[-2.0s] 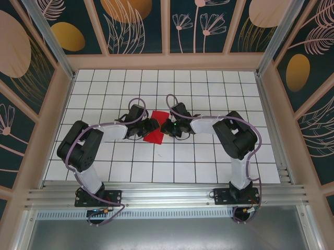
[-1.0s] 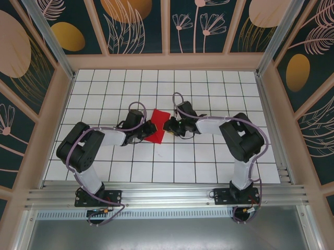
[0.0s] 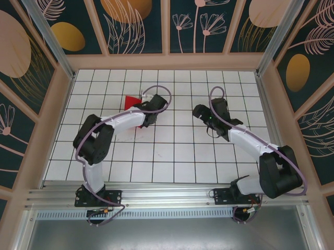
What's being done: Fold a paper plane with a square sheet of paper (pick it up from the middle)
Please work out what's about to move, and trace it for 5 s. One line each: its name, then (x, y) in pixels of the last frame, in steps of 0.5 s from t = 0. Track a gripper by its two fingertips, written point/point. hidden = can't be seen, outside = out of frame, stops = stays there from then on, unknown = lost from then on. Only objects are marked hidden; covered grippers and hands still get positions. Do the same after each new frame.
red paper sheet: (134, 110) (148, 114) (153, 114) (156, 115) (157, 116) (157, 116) (161, 121) (163, 122) stops
robot's left gripper: (141, 112)/(142, 112) (155, 119)/(157, 119) (159, 117)/(167, 119) (149, 108)/(158, 107) (152, 118)/(156, 117) (151, 116)/(155, 115) (155, 118)/(158, 117) (158, 121)/(160, 120) stops
robot's right gripper: (197, 111)/(209, 118) (200, 111)/(211, 120) (200, 112)/(211, 120) (175, 121)/(186, 127) (166, 124)/(174, 128) (163, 126)/(166, 128) (169, 131)/(169, 131) (174, 137)/(176, 138) (173, 134)/(174, 134) (166, 128)/(166, 128) (165, 129)/(165, 129)

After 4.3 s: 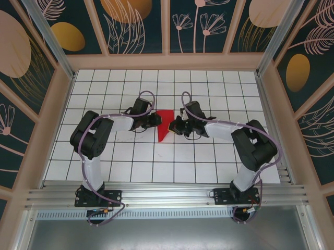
robot's left gripper: (158, 122)/(160, 121) (158, 122)/(160, 121) (158, 122)/(160, 121) (158, 122)/(160, 121) (158, 122)/(160, 121) (158, 122)/(160, 121) (158, 122)/(160, 121) (158, 122)/(160, 121) (156, 121)/(159, 120) (152, 117)/(155, 116) (155, 121)/(157, 120)
robot's right gripper: (169, 129)/(169, 129) (165, 129)/(165, 129) (164, 128)/(164, 128) (163, 127)/(163, 127) (162, 126)/(162, 126) (162, 128)/(163, 128) (162, 128)/(162, 128) (162, 128)/(162, 128) (160, 127)/(163, 128) (158, 126)/(163, 128) (162, 127)/(162, 127)

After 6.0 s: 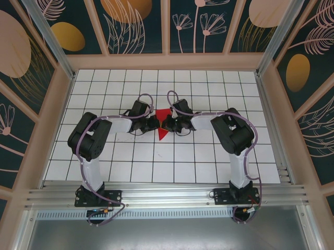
robot's right gripper: (162, 127)/(162, 127) (162, 130)/(162, 130) (161, 134)/(161, 134) (162, 136)/(162, 136) (160, 136)/(161, 137) (159, 139)/(160, 139) (159, 138)/(159, 138) (162, 130)/(162, 130) (163, 132)/(163, 132) (167, 124)/(168, 124) (170, 125)/(170, 125)

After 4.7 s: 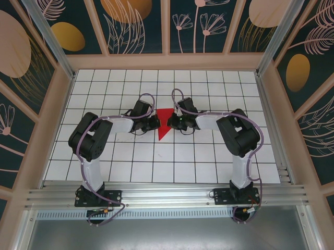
robot's left gripper: (159, 125)/(159, 125) (159, 125)/(159, 125) (159, 125)/(159, 125) (159, 125)/(159, 125) (159, 125)/(159, 125) (158, 124)/(160, 123) (162, 131)/(164, 130) (160, 133)/(162, 133) (159, 134)/(160, 133) (162, 132)/(164, 132) (161, 136)/(162, 135)
robot's right gripper: (168, 124)/(168, 124) (170, 125)/(170, 125) (170, 121)/(170, 121) (175, 122)/(176, 123) (170, 122)/(171, 122) (168, 127)/(169, 127) stops

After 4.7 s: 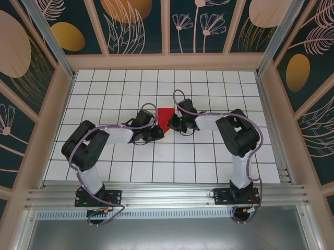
robot's left gripper: (162, 136)/(163, 135) (160, 135)/(162, 135) (160, 133)/(162, 133) (159, 134)/(160, 133) (159, 134)/(160, 134) (159, 134)/(160, 134) (160, 134)/(160, 134) (158, 131)/(161, 131) (155, 125)/(160, 125) (154, 126)/(157, 125) (153, 126)/(156, 126)
robot's right gripper: (169, 126)/(169, 126) (169, 126)/(169, 126) (169, 126)/(169, 126) (169, 126)/(169, 126) (164, 128)/(164, 128) (164, 130)/(164, 130) (173, 123)/(173, 123) (181, 114)/(186, 116) (176, 119)/(184, 123) (170, 122)/(176, 125) (169, 120)/(174, 124)

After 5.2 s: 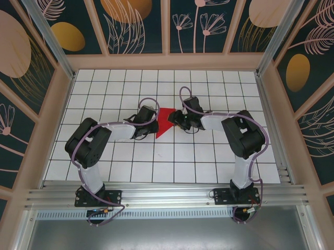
red paper sheet: (165, 120) (165, 120) (163, 120) (163, 121) (162, 121) (162, 120) (162, 120) (162, 120) (162, 120) (176, 121) (172, 124)
robot's left gripper: (153, 126)/(156, 126) (153, 126)/(156, 126) (153, 126)/(156, 126) (153, 126)/(155, 126) (153, 126)/(155, 126) (153, 126)/(155, 126) (154, 127)/(156, 126) (154, 127)/(156, 126) (150, 126)/(154, 125) (146, 122)/(157, 121) (157, 126)/(166, 131)
robot's right gripper: (169, 120)/(175, 123) (170, 120)/(176, 124) (168, 119)/(173, 123) (166, 120)/(170, 123) (163, 122)/(167, 125) (162, 122)/(167, 127) (161, 118)/(165, 123) (161, 123)/(164, 127) (167, 122)/(167, 122) (178, 120)/(178, 120) (175, 125)/(175, 125)

